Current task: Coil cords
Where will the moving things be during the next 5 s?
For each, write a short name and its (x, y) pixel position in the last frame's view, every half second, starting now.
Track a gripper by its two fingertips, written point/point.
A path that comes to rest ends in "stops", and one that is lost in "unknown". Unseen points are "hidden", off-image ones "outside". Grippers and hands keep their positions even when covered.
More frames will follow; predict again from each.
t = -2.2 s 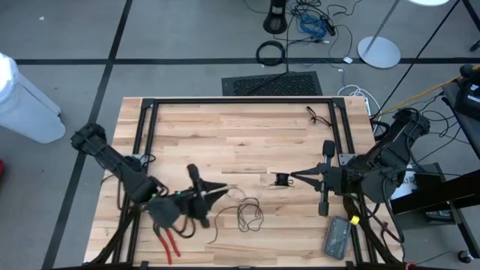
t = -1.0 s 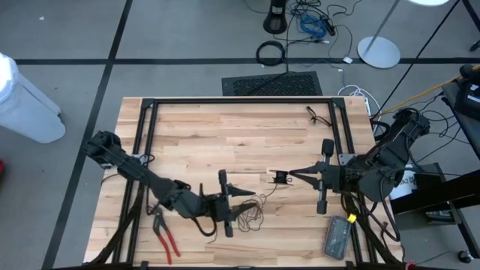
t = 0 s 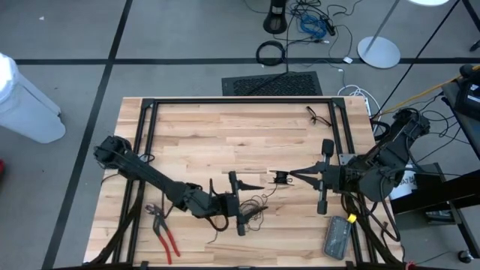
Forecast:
black spool: (281, 177) (281, 177) (281, 177) (276, 174) (272, 172) (268, 168) (266, 162) (263, 168) (261, 171) (264, 168) (268, 165)
thin dark cord: (249, 211) (249, 211) (249, 211) (247, 211) (245, 210) (244, 210) (248, 211) (249, 207) (249, 202) (243, 201) (238, 201)
robot's left gripper: (265, 188)/(268, 207) (268, 188)/(270, 202) (268, 191)/(269, 194) (254, 184)/(254, 185) (228, 191)/(228, 191) (229, 200)/(229, 200) (243, 214)/(243, 214) (260, 206)/(260, 206) (254, 184)/(254, 184) (234, 166)/(234, 166) (204, 160)/(204, 160)
robot's right gripper: (290, 173)/(290, 173) (290, 173)/(290, 173) (290, 173)/(290, 173) (291, 177)/(291, 177) (278, 179)/(278, 179) (276, 168)/(276, 168) (275, 161)/(275, 161) (272, 165)/(272, 165) (269, 174)/(269, 174) (271, 176)/(271, 176) (279, 165)/(279, 165)

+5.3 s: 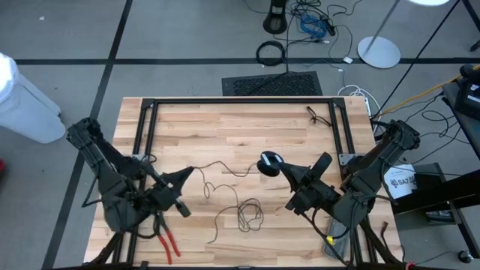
black spool: (270, 164) (265, 150) (260, 147) (261, 160) (264, 162) stops
thin dark cord: (235, 200) (241, 207) (245, 211) stops
robot's left gripper: (194, 167)/(194, 167) (207, 207)/(207, 207) (231, 246)/(231, 246) (238, 198)/(238, 198) (232, 182)/(232, 186) (228, 181)/(228, 188) (225, 201)/(225, 209) (229, 179)/(231, 187) (242, 196)/(242, 206) (244, 197)/(243, 213) (245, 181)/(248, 201)
robot's right gripper: (280, 163)/(280, 163) (276, 148)/(276, 148) (270, 146)/(270, 146) (273, 158)/(273, 158) (277, 161)/(277, 161) stops

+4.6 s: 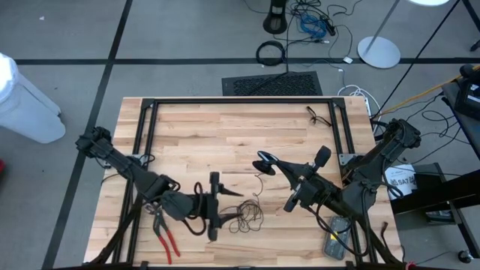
black spool: (265, 163) (265, 163) (265, 163) (265, 164) (265, 164) (265, 164) (265, 164) (264, 165) (259, 164) (253, 154) (251, 154)
robot's left gripper: (245, 195)/(244, 213) (246, 183)/(248, 203) (259, 175)/(263, 194) (259, 171)/(264, 186) (258, 175)/(260, 182) (258, 174)/(260, 179) (252, 171)/(252, 171) (223, 170)/(223, 170) (216, 200)/(216, 200) (242, 212)/(242, 213) (260, 194)/(260, 194)
robot's right gripper: (277, 161)/(277, 161) (277, 161)/(277, 161) (277, 162)/(277, 162) (277, 162)/(277, 162) (277, 162)/(277, 162) (277, 162)/(277, 162) (277, 162)/(277, 162) (276, 162)/(276, 162) (270, 161)/(270, 161) (262, 152)/(262, 152) (261, 152)/(261, 152)

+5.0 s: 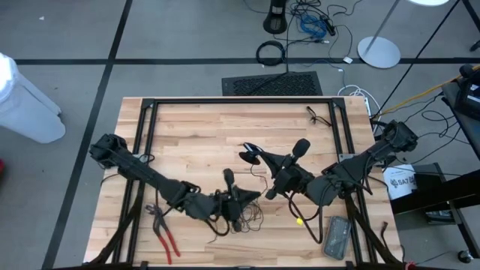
black spool: (251, 154) (251, 154) (258, 160) (263, 163) (264, 166) (262, 172) (259, 177) (259, 179) (262, 170) (262, 159) (261, 153)
robot's left gripper: (260, 194)/(260, 194) (257, 185)/(257, 187) (251, 175)/(252, 179) (237, 170)/(239, 175) (228, 168)/(229, 173) (219, 163)/(221, 168) (218, 169)/(220, 174) (212, 165)/(214, 170) (204, 172)/(206, 176) (192, 191)/(195, 196) (201, 207)/(203, 212)
robot's right gripper: (261, 152)/(261, 152) (261, 152)/(261, 152) (269, 157)/(269, 157) (275, 162)/(275, 162) (278, 160)/(278, 160) (272, 178)/(272, 178) (268, 181)/(268, 181) (265, 178)/(265, 178) (270, 169)/(270, 169) (269, 158)/(269, 158) (268, 149)/(268, 149)

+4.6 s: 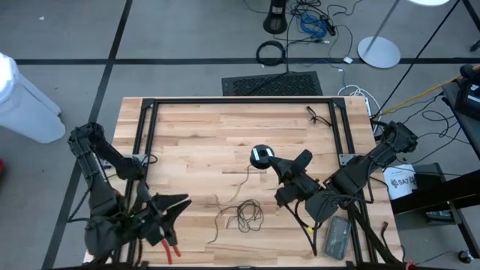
black spool: (262, 157) (261, 152) (261, 153) (261, 154) (261, 154) (261, 153) (261, 150) (259, 145) (257, 144) (257, 147) (256, 154)
robot's left gripper: (189, 195)/(192, 200) (205, 199)/(207, 205) (236, 174)/(238, 181) (242, 157)/(250, 172) (243, 156)/(247, 164) (241, 158)/(242, 159) (237, 174)/(237, 175) (252, 189)/(252, 189) (261, 186)/(261, 186) (255, 172)/(255, 172) (245, 159)/(245, 159)
robot's right gripper: (269, 156)/(269, 156) (268, 149)/(268, 149) (268, 153)/(268, 153) (268, 154)/(268, 154) (268, 154)/(268, 154) (268, 154)/(268, 154) (267, 148)/(267, 148) (266, 144)/(266, 144) (265, 143)/(265, 143) (266, 147)/(266, 147) (266, 154)/(266, 154)

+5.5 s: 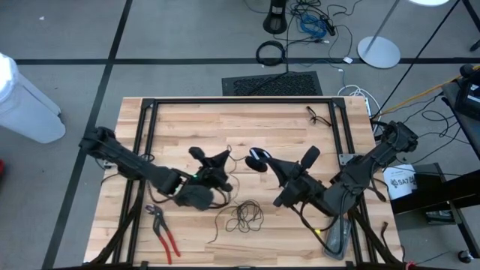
black spool: (258, 160) (265, 153) (267, 146) (268, 140) (265, 142) (263, 151) (259, 160) (260, 153) (260, 147) (262, 139) (265, 133)
robot's left gripper: (229, 151)/(229, 151) (212, 164)/(212, 164) (234, 199)/(234, 199) (250, 204)/(250, 204) (252, 193)/(252, 193) (243, 176)/(243, 176) (223, 151)/(223, 151) (201, 151)/(201, 151) (204, 172)/(204, 172) (212, 188)/(212, 188) (219, 203)/(219, 203)
robot's right gripper: (268, 159)/(268, 159) (273, 153)/(273, 153) (277, 141)/(277, 141) (276, 140)/(276, 140) (274, 143)/(274, 143) (271, 151)/(271, 151) (269, 159)/(269, 159) (269, 159)/(269, 159) (269, 147)/(269, 147) (270, 139)/(270, 139) (273, 132)/(273, 132)

